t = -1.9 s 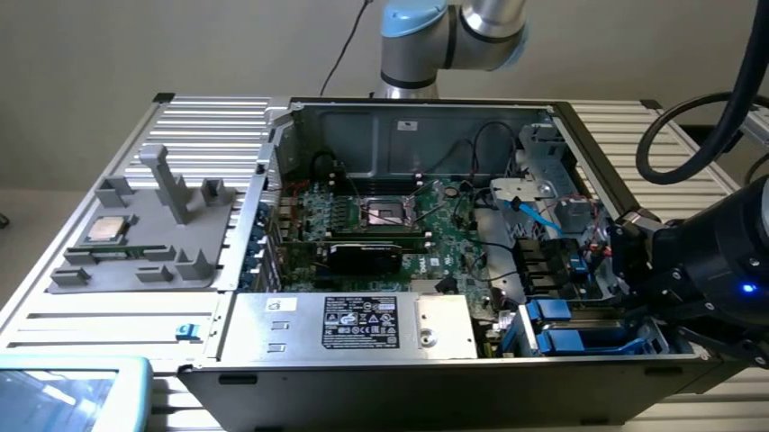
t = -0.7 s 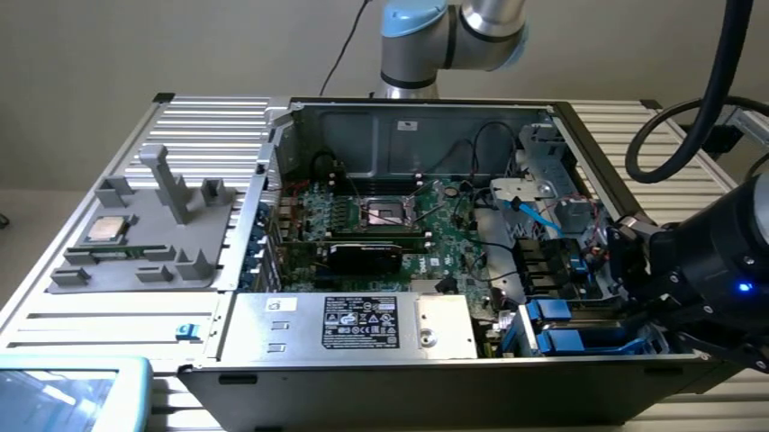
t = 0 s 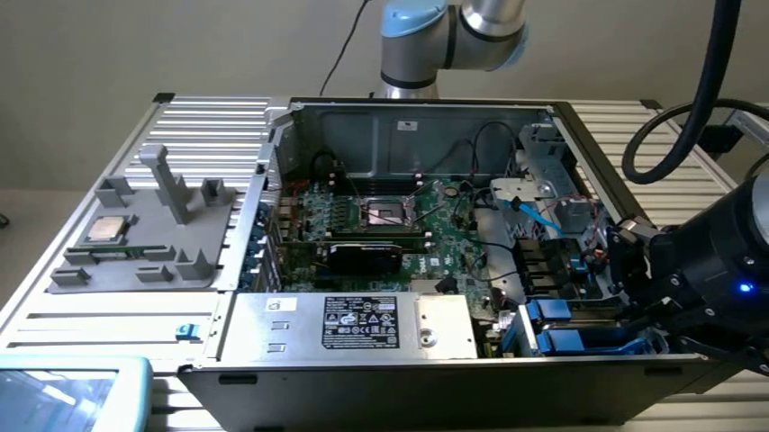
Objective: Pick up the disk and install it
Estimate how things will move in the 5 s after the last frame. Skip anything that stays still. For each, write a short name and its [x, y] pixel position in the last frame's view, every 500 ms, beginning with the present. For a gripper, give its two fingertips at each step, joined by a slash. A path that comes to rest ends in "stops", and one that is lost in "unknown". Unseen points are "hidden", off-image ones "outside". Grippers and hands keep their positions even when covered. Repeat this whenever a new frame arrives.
gripper: [631, 323]/[624, 317] [632, 326]/[625, 320] [636, 338]/[629, 332] [637, 340]/[630, 333] [635, 339]/[628, 333] [629, 334]/[622, 328] [620, 324]/[614, 318] [619, 322]/[612, 315] [621, 327]/[614, 321] stops

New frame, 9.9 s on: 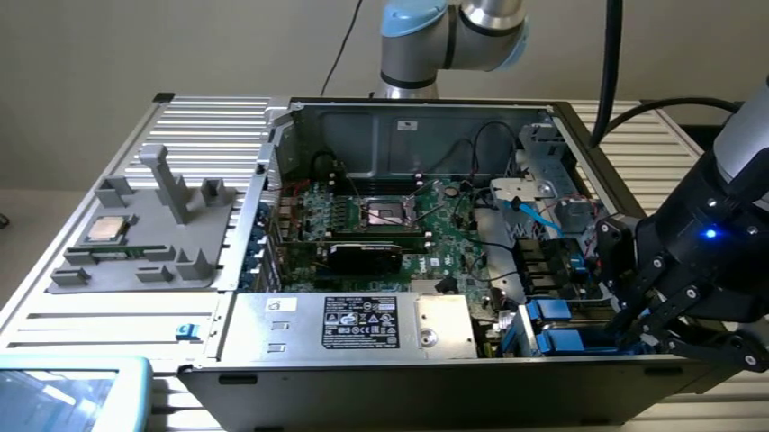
gripper: [624, 341]/[617, 334] [623, 341]/[617, 334] [622, 342]/[616, 334] [622, 342]/[616, 334] [620, 342]/[614, 334] [618, 342]/[613, 334] [619, 342]/[613, 335] [619, 343]/[613, 335] [618, 342]/[613, 334] [614, 337]/[609, 329] [606, 325]/[602, 317]

